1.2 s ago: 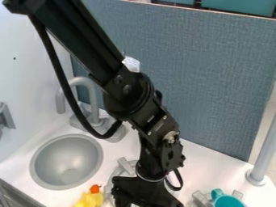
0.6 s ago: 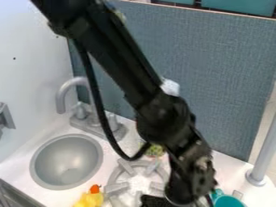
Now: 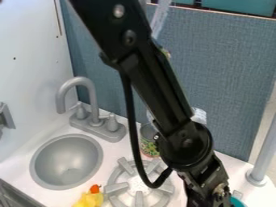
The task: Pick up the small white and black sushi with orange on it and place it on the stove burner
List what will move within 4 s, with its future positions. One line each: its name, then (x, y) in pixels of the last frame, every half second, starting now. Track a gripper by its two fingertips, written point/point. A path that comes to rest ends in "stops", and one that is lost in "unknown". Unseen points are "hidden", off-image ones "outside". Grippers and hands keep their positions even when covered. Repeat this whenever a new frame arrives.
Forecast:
white and black sushi with orange topping: hidden hidden hidden hidden (151, 188) (140, 181) (132, 177) (137, 179) (138, 179)
black robot gripper: outside outside outside outside (139, 194)/(162, 198) (129, 188)/(151, 191) (122, 183)/(143, 185) (125, 185)/(149, 186) (122, 183)/(152, 185)

